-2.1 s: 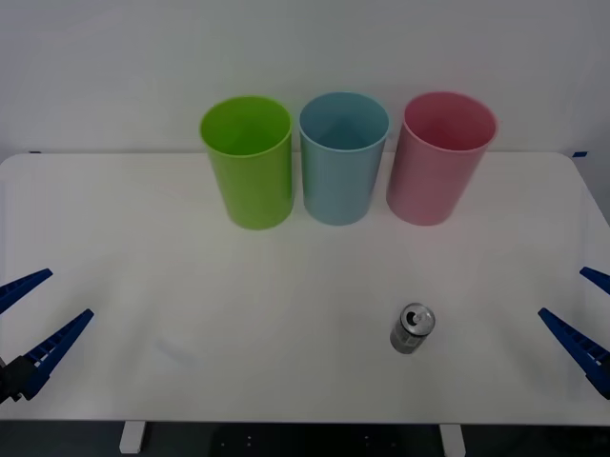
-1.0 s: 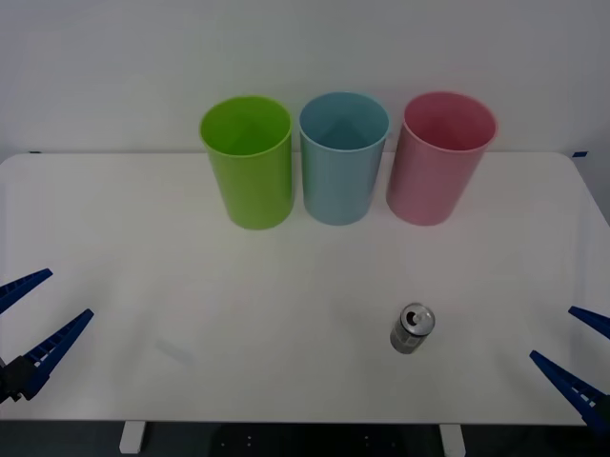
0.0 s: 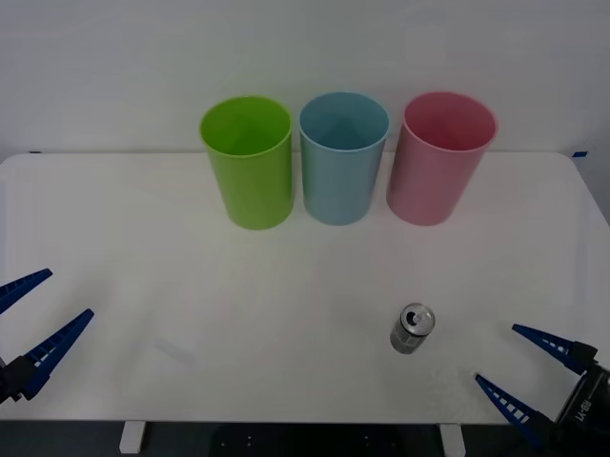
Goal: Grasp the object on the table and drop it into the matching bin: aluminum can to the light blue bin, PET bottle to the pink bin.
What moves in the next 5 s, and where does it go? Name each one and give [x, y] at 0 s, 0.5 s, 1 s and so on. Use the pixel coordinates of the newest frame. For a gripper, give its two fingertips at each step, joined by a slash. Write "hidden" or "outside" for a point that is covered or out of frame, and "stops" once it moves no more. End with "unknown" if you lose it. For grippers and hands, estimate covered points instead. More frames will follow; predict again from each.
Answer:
aluminum can: [412, 328] [412, 328] [412, 328] [412, 328] [412, 328] [410, 328] [409, 329] [411, 322] [419, 308] [440, 276] [448, 231]
right gripper: [478, 376]/[514, 327] [448, 370]/[486, 322] [418, 364]/[458, 318] [394, 352]/[435, 308] [377, 344]/[419, 302] [380, 336]/[414, 306] [383, 328]/[409, 309] [389, 320]/[411, 305] [400, 306]/[419, 294] [419, 275]/[438, 263] [425, 229]/[445, 218]

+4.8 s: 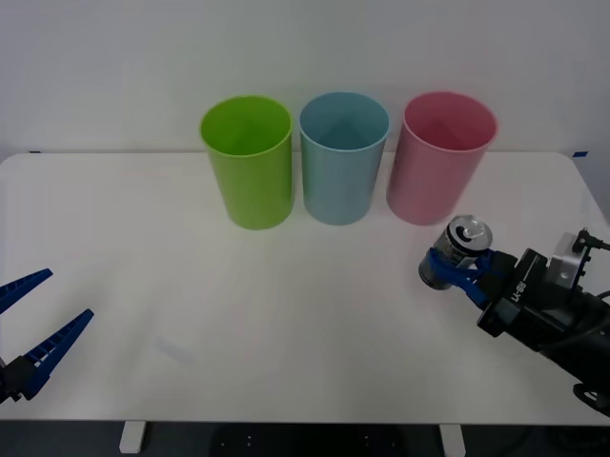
aluminum can: [455, 252] [439, 198] [423, 144] [406, 98] [384, 86] [363, 73] [348, 64] hidden hidden hidden hidden
right gripper: [432, 250]/[452, 239] [416, 196]/[436, 186] [400, 142]/[420, 132] [383, 96]/[403, 87] [363, 83]/[383, 74] [343, 70]/[363, 62] [329, 63]/[352, 53] [330, 69]/[365, 54] [330, 75]/[378, 56] [352, 108]/[403, 81] [387, 158]/[435, 122]

